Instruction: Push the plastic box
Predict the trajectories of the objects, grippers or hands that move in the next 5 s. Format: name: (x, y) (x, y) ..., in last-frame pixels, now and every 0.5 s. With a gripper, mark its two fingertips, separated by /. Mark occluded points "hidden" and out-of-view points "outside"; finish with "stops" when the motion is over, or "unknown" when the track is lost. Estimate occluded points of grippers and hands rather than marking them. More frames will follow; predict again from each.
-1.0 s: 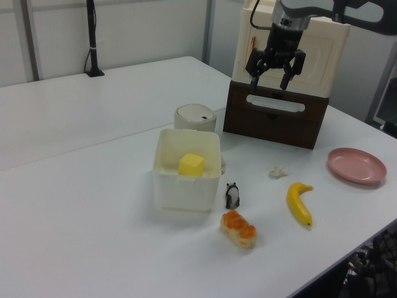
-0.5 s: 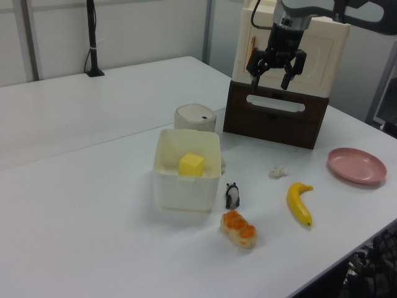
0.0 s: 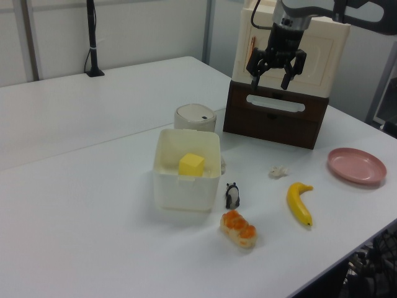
gripper: (283, 89)/(255, 89) (278, 90)/(257, 96) (270, 108)/(266, 120) (252, 128)/(250, 143) (240, 140)/(239, 156) (236, 148)/(236, 163) (230, 151)/(230, 167) (230, 151)/(230, 167) (232, 150)/(232, 166) (231, 154)/(232, 170) (223, 153)/(222, 170)

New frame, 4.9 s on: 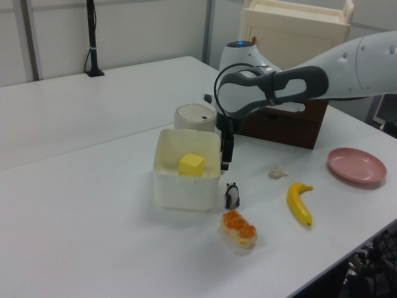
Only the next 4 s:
translucent white plastic box: (187, 170) (182, 169) (170, 167) (159, 164) (151, 163) stops
yellow cube: (192, 166) (189, 166) (179, 163) (169, 161) (161, 160) stops
gripper: (225, 153)/(225, 169) (221, 153)/(219, 169) (214, 151)/(210, 167) (197, 153)/(193, 169) (191, 148)/(187, 165) (229, 119)/(223, 133) (274, 89)/(254, 97) (276, 92)/(249, 96) (277, 91)/(250, 94)

